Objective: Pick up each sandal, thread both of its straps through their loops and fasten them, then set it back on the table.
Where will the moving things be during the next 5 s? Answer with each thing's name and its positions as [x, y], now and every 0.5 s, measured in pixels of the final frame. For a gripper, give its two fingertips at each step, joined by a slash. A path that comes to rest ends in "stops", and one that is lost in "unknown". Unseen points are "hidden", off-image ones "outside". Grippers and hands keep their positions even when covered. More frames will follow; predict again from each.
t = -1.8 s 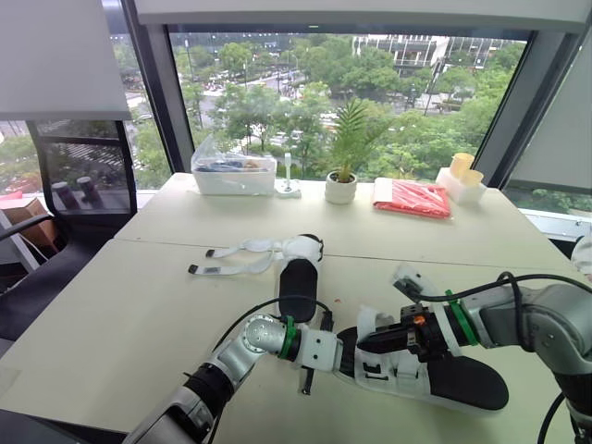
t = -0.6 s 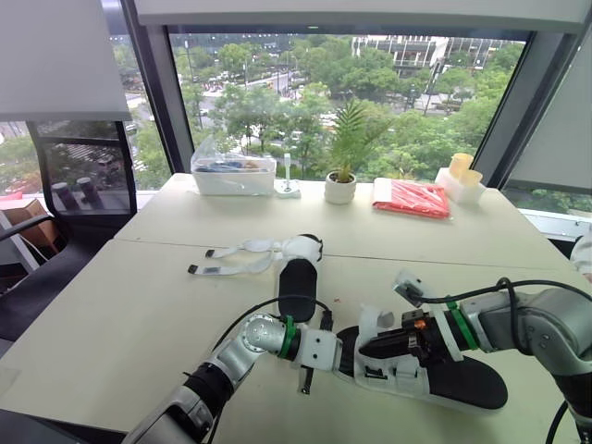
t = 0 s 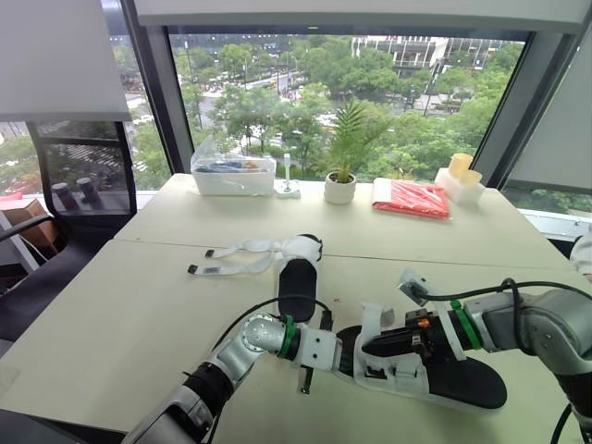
white and black sandal: [416, 366] [416, 366] [416, 366] [416, 364] [416, 364] [416, 364] [416, 364] [416, 364] [421, 367] [427, 370] [428, 371]
right gripper: [362, 349]/[364, 345] [364, 363]/[367, 359] [366, 376]/[369, 374] [392, 388]/[401, 368] [383, 398]/[400, 377] [378, 409]/[392, 393] [377, 422]/[386, 410] [376, 434]/[379, 428] [375, 402]/[377, 397] [375, 359]/[377, 354] [377, 337]/[382, 328]

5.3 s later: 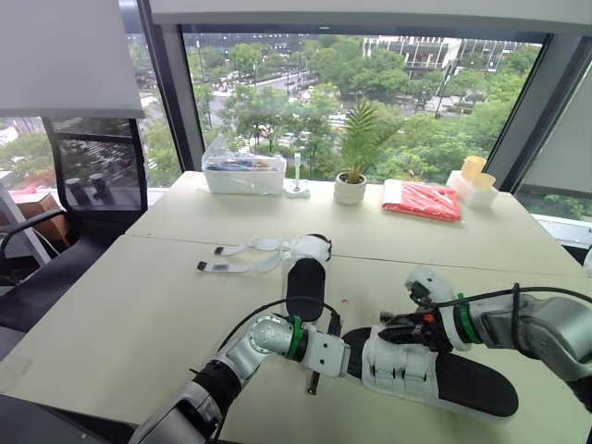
white and black sandal: [426, 371] [424, 371] [414, 364] [404, 357] [398, 353] [416, 333] [447, 292] [421, 282] [414, 281] [420, 282] [423, 282]
white and black sandal: [306, 277] [304, 277] [297, 276] [289, 275] [284, 274] [282, 273] [279, 272] [275, 272] [271, 271] [277, 271] [279, 271]
left gripper: [368, 361]/[364, 370] [366, 361]/[362, 370] [351, 354]/[347, 361] [336, 347]/[333, 353] [321, 326]/[320, 329] [310, 305]/[309, 309] [301, 289]/[300, 292] [299, 290]/[298, 293] [297, 286]/[296, 290] [290, 266]/[289, 272] [289, 249]/[287, 258]
right gripper: [377, 335]/[384, 321] [378, 318]/[383, 325] [375, 314]/[379, 328] [373, 310]/[375, 331] [355, 320]/[363, 341] [382, 306]/[384, 313] [427, 252]/[425, 258] [408, 242]/[404, 251] [396, 243]/[391, 251] [376, 284]/[402, 269] [366, 298]/[404, 275]

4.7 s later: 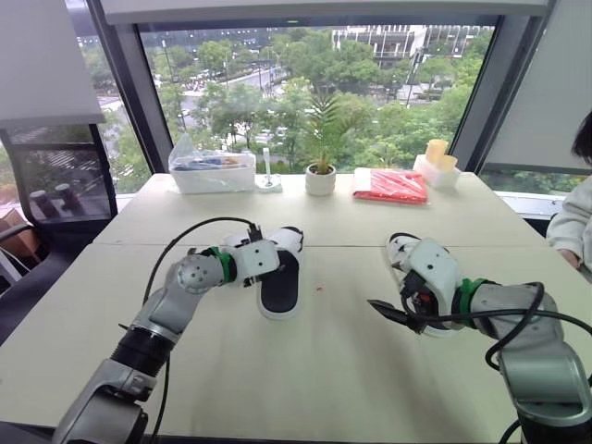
white and black sandal: [279, 271] [279, 271] [282, 270] [287, 275] [299, 305] [313, 325] [311, 334] [308, 335] [304, 334] [300, 333] [298, 334]
left gripper: [288, 258]/[286, 265] [290, 242]/[288, 252] [294, 237]/[293, 246] [303, 248]/[301, 253] [325, 287]/[321, 291] [333, 325]/[329, 327] [334, 310]/[319, 328] [315, 295]/[302, 312] [291, 281]/[283, 292] [267, 268]/[265, 272] [263, 270]/[262, 274]
right gripper: [367, 301]/[407, 277] [365, 297]/[402, 273] [368, 296]/[404, 274] [379, 295]/[414, 275] [401, 290]/[436, 271] [401, 296]/[436, 275] [396, 300]/[428, 280] [380, 295]/[409, 277] [362, 289]/[389, 273] [344, 282]/[369, 268] [319, 272]/[334, 268]

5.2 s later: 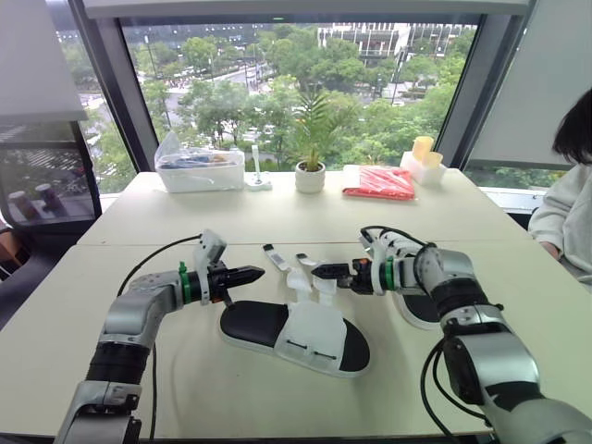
white and black sandal: [413, 278] [414, 278] [414, 278] [414, 278] [414, 278] [414, 278] [413, 278] [421, 280] stops
left gripper: [265, 270]/[263, 274] [260, 267]/[258, 271] [259, 264]/[257, 268] [281, 286]/[280, 290] [289, 294]/[287, 297] [285, 291]/[284, 295] [287, 290]/[286, 294] [292, 282]/[291, 285] [311, 256]/[310, 259] [324, 262]/[323, 265] [316, 257]/[314, 260]
right gripper: [311, 272]/[319, 271] [292, 242]/[296, 245] [297, 240]/[300, 242] [296, 266]/[301, 263] [298, 267]/[301, 261] [307, 265]/[318, 249] [334, 265]/[340, 262] [361, 280]/[384, 262] [350, 333]/[352, 323] [348, 343]/[351, 334] [336, 348]/[338, 340]

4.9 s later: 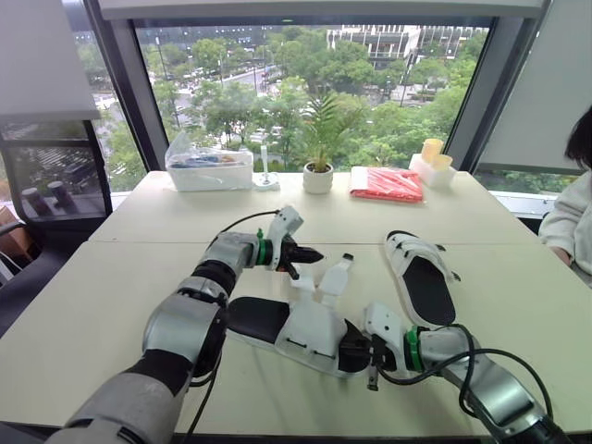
left gripper: [324, 255]/[322, 258] [286, 263]/[282, 265] [295, 257]/[290, 262] [303, 252]/[297, 258] [304, 246]/[300, 252] [303, 241]/[300, 245] [305, 250]/[303, 254] [308, 263]/[306, 267] [311, 277]/[308, 280] [302, 276]/[288, 282] [311, 266]/[290, 269]
right gripper: [336, 351]/[338, 343] [335, 339]/[338, 328] [334, 339]/[337, 328] [334, 339]/[337, 328] [334, 339]/[336, 329] stops

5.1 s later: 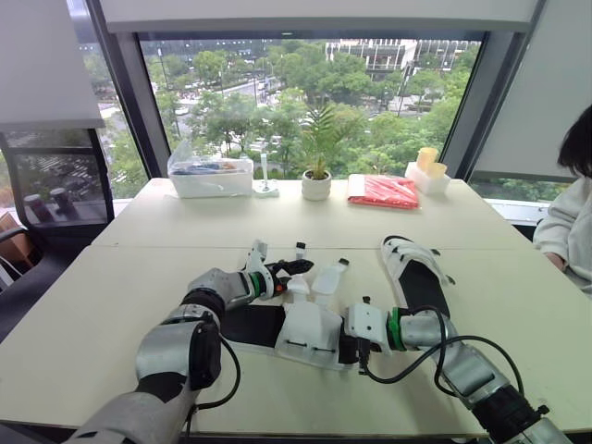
left gripper: [314, 264]/[291, 265] [306, 260]/[296, 262] [305, 260]/[302, 263] [314, 268]/[312, 272] [294, 347]/[292, 352] [270, 398]/[269, 386] [260, 395]/[258, 366] [276, 416]/[271, 401] [296, 398]/[293, 401] [305, 339]/[302, 341] [305, 293]/[302, 296]

